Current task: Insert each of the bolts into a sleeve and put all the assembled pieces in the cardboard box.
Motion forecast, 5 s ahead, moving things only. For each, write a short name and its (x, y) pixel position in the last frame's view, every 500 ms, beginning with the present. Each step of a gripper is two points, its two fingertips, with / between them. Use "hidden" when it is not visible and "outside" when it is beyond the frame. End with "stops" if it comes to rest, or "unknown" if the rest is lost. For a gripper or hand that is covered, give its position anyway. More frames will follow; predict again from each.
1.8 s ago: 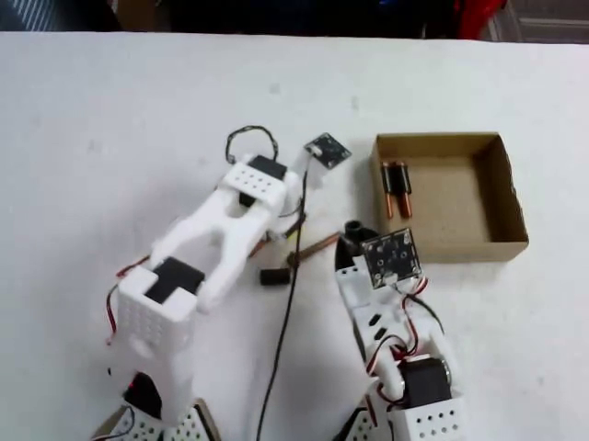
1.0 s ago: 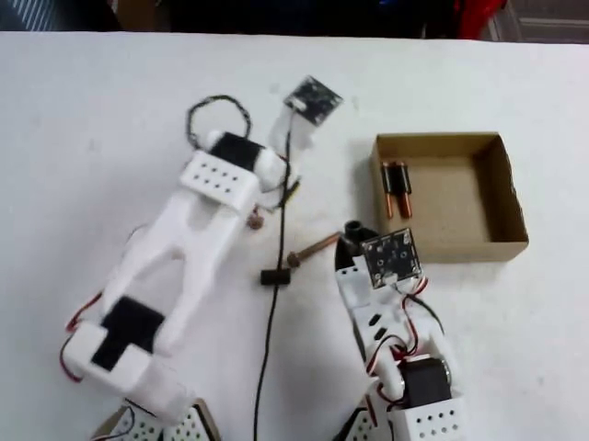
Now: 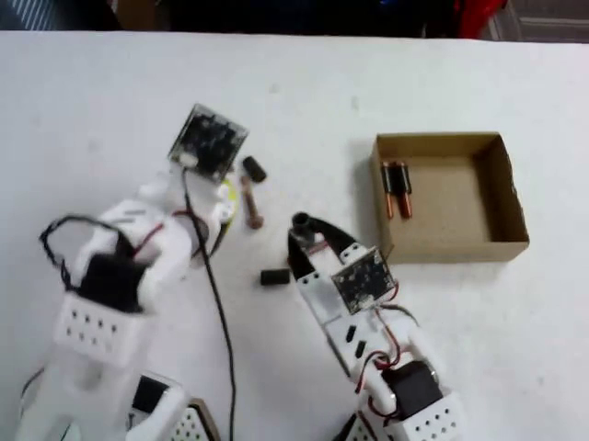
copper bolt: hidden hidden hidden (265, 147) (266, 164) (267, 166) (271, 185) (275, 202) (277, 216) (279, 228) (280, 233)
black sleeve: (302, 225) (297, 222) (293, 218) (288, 218) (284, 222) (281, 224) hidden hidden hidden (279, 229) (280, 234)
left gripper: (214, 172)/(225, 177) (231, 160)/(245, 165) (247, 148)/(266, 152) (257, 149)/(279, 153) (257, 165)/(280, 169) (258, 167)/(280, 171) (263, 185)/(284, 190) (266, 195)/(291, 204) (265, 194)/(303, 211) (255, 187)/(297, 207) (207, 155)/(224, 159)
right gripper: (290, 231)/(309, 219) (285, 227)/(305, 214) (281, 224)/(301, 210) (276, 224)/(296, 208) (273, 228)/(290, 210) (270, 231)/(287, 212) (270, 231)/(287, 213) (269, 231)/(287, 213) (269, 231)/(287, 214) (269, 232)/(287, 215) (268, 236)/(289, 222)

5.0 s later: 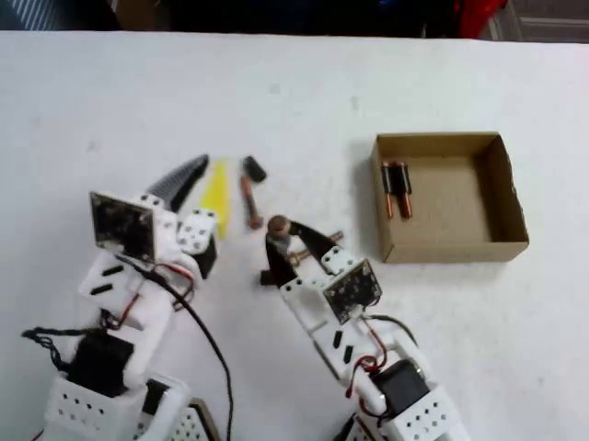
copper bolt: (280, 233) (309, 229) (342, 224) (380, 205) (396, 179) hidden hidden (417, 187) (417, 188) (418, 188) hidden
black sleeve: (280, 234) (309, 230) (342, 225) (380, 206) (396, 179) hidden hidden hidden hidden hidden hidden
left gripper: (207, 155)/(224, 159) (192, 188)/(203, 191) (179, 219)/(186, 220) (180, 237)/(187, 238) (184, 252)/(190, 253) (183, 256)/(190, 257) (183, 260)/(190, 261) stops
right gripper: (268, 236)/(289, 222) (296, 232)/(319, 220) (329, 226)/(353, 216) (366, 206)/(392, 198) (386, 178)/(408, 174) (402, 172)/(422, 169) (413, 170)/(431, 169) (408, 180)/(427, 179) (406, 175)/(430, 174) (395, 161)/(424, 159) (369, 166)/(400, 162)

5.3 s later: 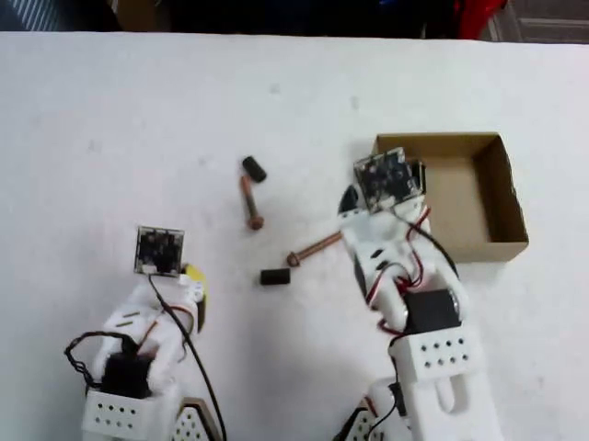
black sleeve: (275, 277) (275, 277) (275, 277) (275, 277) (275, 277) hidden hidden hidden hidden hidden (316, 212)
left gripper: (182, 265)/(189, 266) (182, 265)/(188, 266) (181, 267)/(188, 268) (177, 268)/(184, 269) (166, 267)/(172, 268) stops
right gripper: (352, 186)/(382, 179) (333, 208)/(361, 198) (315, 222)/(341, 207) (288, 241)/(307, 223) (274, 267)/(287, 245) (274, 283)/(282, 259) (274, 288)/(280, 264) (273, 283)/(278, 263) (271, 266)/(277, 250) (291, 209)/(306, 198) (305, 218)/(324, 208)

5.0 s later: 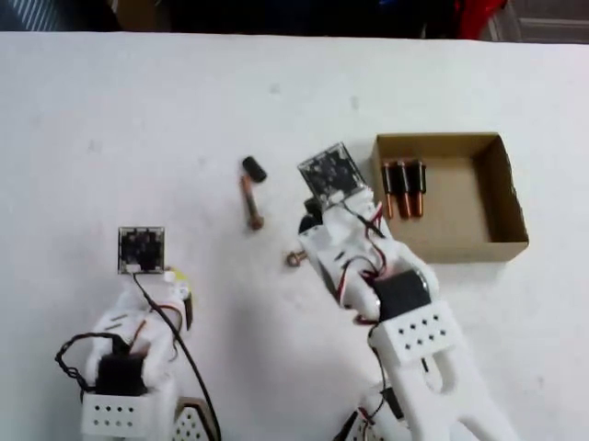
black sleeve: (316, 212) (331, 216) (344, 214) (344, 214) (346, 213) (349, 212) (355, 213) (360, 220) (359, 226) stops
left gripper: (166, 267)/(172, 268) (167, 277)/(173, 278) (166, 277)/(173, 278) (161, 264)/(169, 265) (168, 251)/(176, 252) (177, 239)/(185, 240) (197, 220)/(206, 222) (223, 202)/(235, 205) (231, 202)/(246, 205) (232, 203)/(252, 204) (233, 207)/(248, 208)
right gripper: (305, 218)/(324, 208) (319, 219)/(340, 212) (331, 216)/(353, 210) (331, 216)/(353, 210) (333, 215)/(356, 209) (336, 213)/(358, 207) (342, 214)/(364, 208) (348, 220)/(369, 214) (347, 225)/(368, 220) stops

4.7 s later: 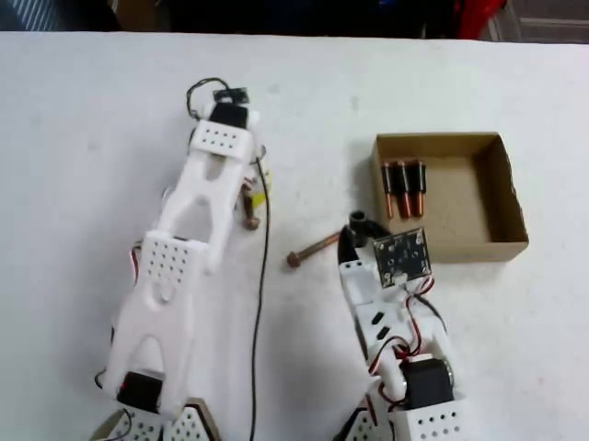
copper bolt: (248, 204) (238, 208) (232, 208) (226, 208) (203, 219) (195, 230) (199, 238) (202, 247) (203, 256) stops
left gripper: (233, 203)/(255, 204) (233, 209)/(244, 211) (226, 211)/(236, 215) (219, 212)/(228, 218) (195, 220)/(202, 228) (184, 229)/(188, 238) (188, 235)/(191, 244) (190, 236)/(193, 247) (191, 227)/(195, 237) (196, 211)/(201, 218) (189, 218)/(196, 224)

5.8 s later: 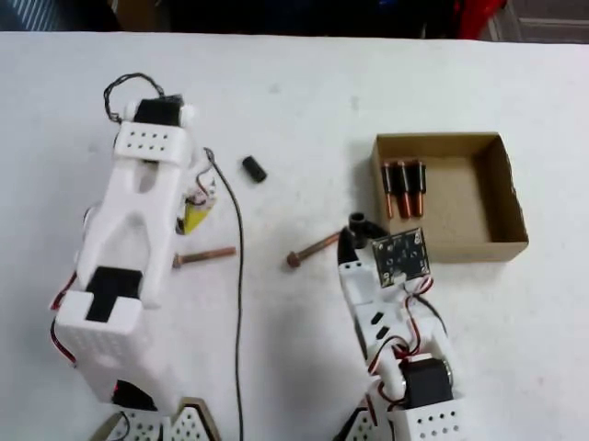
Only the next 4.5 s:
left gripper: (179, 230)/(187, 233) (175, 233)/(182, 235) (173, 236)/(180, 238) (180, 242)/(187, 243) (175, 235)/(182, 235) (161, 207)/(168, 208) (150, 219)/(159, 220) (168, 239)/(182, 239) (179, 257)/(235, 248) (182, 261)/(232, 237)

